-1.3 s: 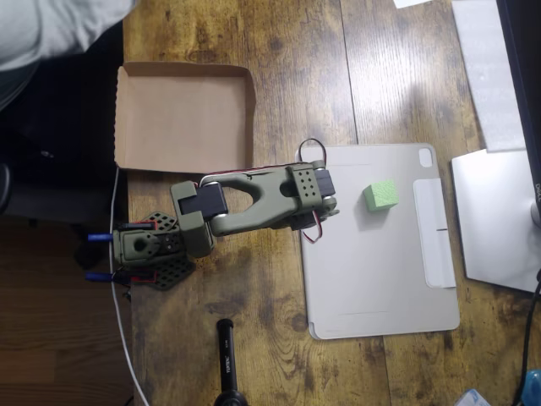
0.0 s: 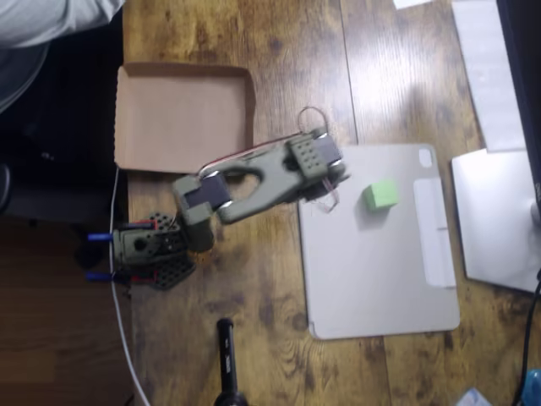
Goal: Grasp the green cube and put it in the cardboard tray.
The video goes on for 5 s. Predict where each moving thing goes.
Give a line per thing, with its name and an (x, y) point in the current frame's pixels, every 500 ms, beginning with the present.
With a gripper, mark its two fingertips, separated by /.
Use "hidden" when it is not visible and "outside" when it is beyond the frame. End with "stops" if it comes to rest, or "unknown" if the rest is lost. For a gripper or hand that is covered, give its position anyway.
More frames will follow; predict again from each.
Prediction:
gripper: (253, 210)/(254, 210) (316, 209)/(324, 206) (354, 202)/(379, 190) (352, 201)/(381, 187) (348, 214)/(376, 200) (356, 218)/(386, 203) (357, 216)/(368, 211) (357, 216)/(367, 212) (356, 217)/(365, 212) (349, 204)/(358, 200) (338, 190)/(347, 186)

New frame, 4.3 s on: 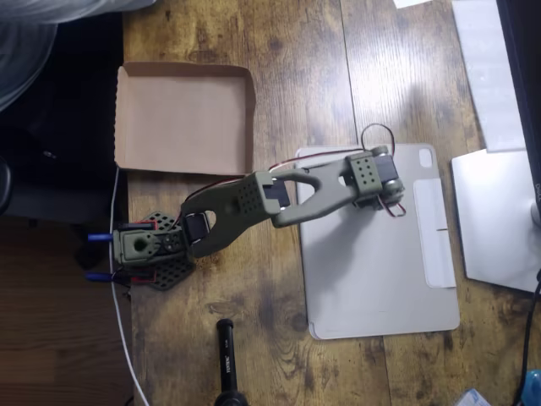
gripper: (350, 209)/(359, 205) (345, 196)/(354, 192) (318, 171)/(326, 165) (268, 141)/(274, 133) (221, 145)/(226, 136) (215, 152)/(219, 143) (213, 157)/(217, 148) (211, 156)/(214, 147) (215, 158)/(219, 149) (216, 164)/(221, 151) (216, 167)/(224, 147)

